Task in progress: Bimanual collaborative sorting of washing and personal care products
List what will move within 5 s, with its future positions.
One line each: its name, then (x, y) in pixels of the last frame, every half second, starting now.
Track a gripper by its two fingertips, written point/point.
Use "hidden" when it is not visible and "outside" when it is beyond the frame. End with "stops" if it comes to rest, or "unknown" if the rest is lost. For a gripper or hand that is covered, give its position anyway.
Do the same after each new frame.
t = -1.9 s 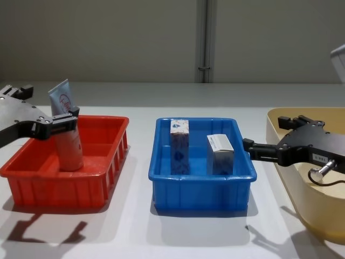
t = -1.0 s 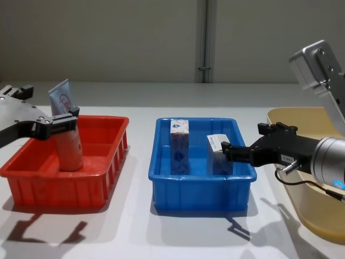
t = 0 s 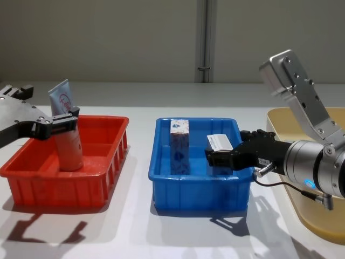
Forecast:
white patterned carton with label: (220, 159) (220, 159) (220, 159) (219, 159) (217, 159) (216, 159) (219, 148) (236, 118) (268, 95) (303, 88) (332, 104)
right gripper: (208, 153)/(243, 135) (204, 156)/(239, 139) (200, 159)/(235, 142) (201, 159)/(232, 144) (205, 158)/(229, 146) (208, 156)/(227, 147) (212, 146)/(232, 136) (228, 110)/(249, 103) (260, 85)/(281, 80) (295, 77)/(316, 72) (322, 94)/(340, 89)

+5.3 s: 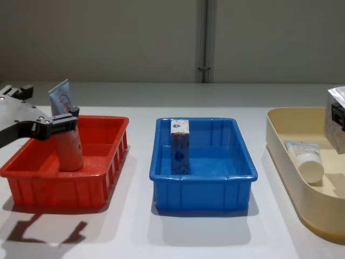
white patterned carton with label: (344, 120) (344, 145) (344, 155) (344, 161) (344, 165) stops
right gripper: (334, 111)/(344, 105) (338, 133)/(344, 127) (338, 143)/(344, 137) (337, 149)/(344, 142) (333, 149)/(344, 140) (328, 149)/(344, 136) (328, 141)/(344, 125) (335, 125)/(344, 110) outside outside outside

